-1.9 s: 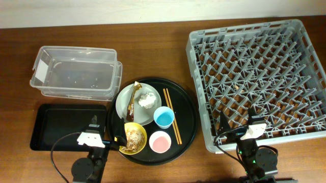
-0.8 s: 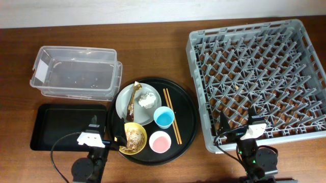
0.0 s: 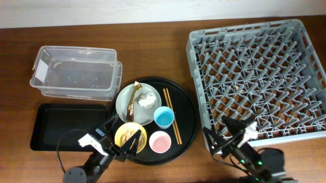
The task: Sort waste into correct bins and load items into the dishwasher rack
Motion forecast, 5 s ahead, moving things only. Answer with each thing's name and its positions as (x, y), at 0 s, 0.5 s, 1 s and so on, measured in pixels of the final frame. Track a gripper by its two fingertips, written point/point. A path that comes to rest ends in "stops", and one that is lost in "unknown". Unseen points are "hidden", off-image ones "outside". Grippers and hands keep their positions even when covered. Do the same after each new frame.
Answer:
pink cup: (160, 142) (160, 142) hidden (178, 131) (166, 98) (174, 98) (177, 100) (231, 113) (238, 117) (233, 118) (234, 117)
robot's left gripper: (118, 114)/(139, 129) (125, 109)/(145, 113) (160, 141)/(174, 146) (179, 145)/(179, 145) (170, 105)/(170, 105) (173, 107)/(173, 107) (172, 109)/(172, 110) (153, 99)/(170, 104) (145, 105)/(168, 112) (160, 114)/(177, 122) (172, 124)/(172, 124)
robot's right gripper: (205, 128)/(222, 117) (222, 122)/(247, 116) (222, 125)/(247, 119) (222, 127)/(247, 122) (199, 128)/(211, 113) (179, 115)/(183, 100) (176, 114)/(179, 100) (235, 118)/(249, 122) (231, 110)/(249, 114) (229, 107)/(255, 114) (231, 111)/(258, 118)

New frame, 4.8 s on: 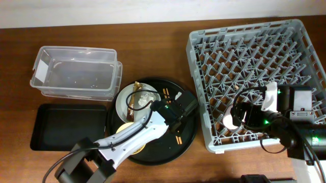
blue cup: hidden hidden hidden (203, 102) (263, 102) (267, 108) (260, 112) stops
yellow bowl: (131, 138) (131, 138) (131, 138) (131, 138) (131, 138) (131, 138) (131, 138) (131, 138) (110, 125) (91, 111) (84, 104)
food scraps: hidden hidden hidden (132, 140) (132, 140) (132, 140) (132, 140) hidden hidden (92, 120) (86, 126)
robot's left gripper: (172, 124)/(173, 124) (171, 95)/(171, 95) (171, 107)/(171, 107) (170, 105)/(170, 109) (164, 97)/(172, 114) (162, 96)/(172, 112) (149, 111)/(171, 121) (145, 140)/(153, 141) (137, 128)/(137, 128) (93, 101)/(93, 101) (80, 101)/(80, 101)
robot's right gripper: (231, 111)/(258, 117) (213, 118)/(234, 111) (182, 116)/(187, 94) (180, 115)/(184, 102) (257, 109)/(270, 116) (263, 111)/(276, 120) (254, 100)/(277, 114) (252, 109)/(277, 120) stops

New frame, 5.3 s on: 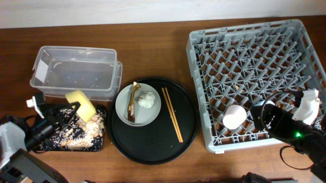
yellow bowl: (81, 106) (87, 113) (107, 122) (130, 133) (143, 139) stops
gold-brown wrapper: (133, 102) (133, 102) hidden hidden (133, 101) (129, 99) hidden hidden (106, 75) stops
robot's left gripper: (80, 103)/(80, 103) (85, 109)/(85, 109) (135, 125)/(135, 125) (146, 142)/(160, 144) (125, 102)/(135, 102) (124, 87)/(124, 87) (99, 70)/(107, 67) (140, 97)/(151, 98) (127, 78)/(127, 78) (88, 75)/(110, 71) (80, 90)/(115, 93)
robot's right gripper: (251, 109)/(276, 120) (251, 109)/(275, 120) (251, 109)/(275, 120) (251, 107)/(275, 119) (249, 113)/(272, 125) (248, 114)/(272, 125) (247, 116)/(271, 127) (247, 117)/(271, 127) (246, 118)/(270, 128) (248, 117)/(273, 126) (249, 116)/(275, 125)

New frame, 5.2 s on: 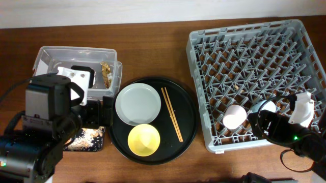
yellow bowl: (144, 140) (144, 140) (144, 140) (144, 140) (144, 140) (144, 140) (144, 140) (155, 130) (233, 75) (247, 69) (238, 79)
robot's left gripper: (77, 96)/(113, 100) (62, 94)/(102, 98) (75, 118)/(107, 119) (88, 117)/(116, 118) stops
robot's right gripper: (249, 116)/(275, 125) (249, 116)/(275, 125) (249, 116)/(275, 125) (249, 116)/(275, 125) (242, 110)/(264, 117) (172, 131)/(196, 118) (153, 137)/(165, 134) (164, 136)/(164, 136) (256, 73)/(256, 73) (255, 73)/(255, 73) (244, 87)/(253, 85)

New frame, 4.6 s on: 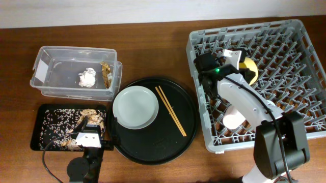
yellow bowl: (246, 71) (236, 81) (226, 91) (226, 91) (226, 91) hidden hidden hidden hidden (226, 91) (226, 91)
wooden chopstick: (173, 111) (173, 111) (173, 111) (173, 111) (172, 113) (177, 101) (183, 89) (186, 82) hidden hidden hidden
wooden chopstick: (170, 112) (170, 112) (170, 112) (170, 112) (170, 114) (171, 115) (172, 115) (173, 116) (173, 116) (179, 112) (192, 103)
robot's right gripper: (253, 74)/(253, 74) (240, 89)/(251, 87) (176, 98)/(191, 96) (166, 117)/(174, 113) (172, 119)/(175, 117) (173, 110)/(181, 106) (179, 116)/(180, 116) (207, 80)/(207, 79) (171, 106)/(182, 100) (176, 124)/(178, 123) (205, 82)/(205, 82)

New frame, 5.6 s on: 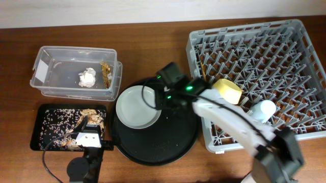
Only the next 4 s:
grey plate: (139, 107) (147, 99) (211, 65) (252, 56) (253, 65) (254, 74) stops
robot's right gripper: (156, 102)/(170, 101) (160, 113)/(160, 113) (252, 70)/(252, 70) (267, 62)/(267, 62) (228, 70)/(253, 66) (185, 109)/(217, 92) (231, 101)/(264, 92) (221, 116)/(247, 108) (217, 115)/(242, 107)

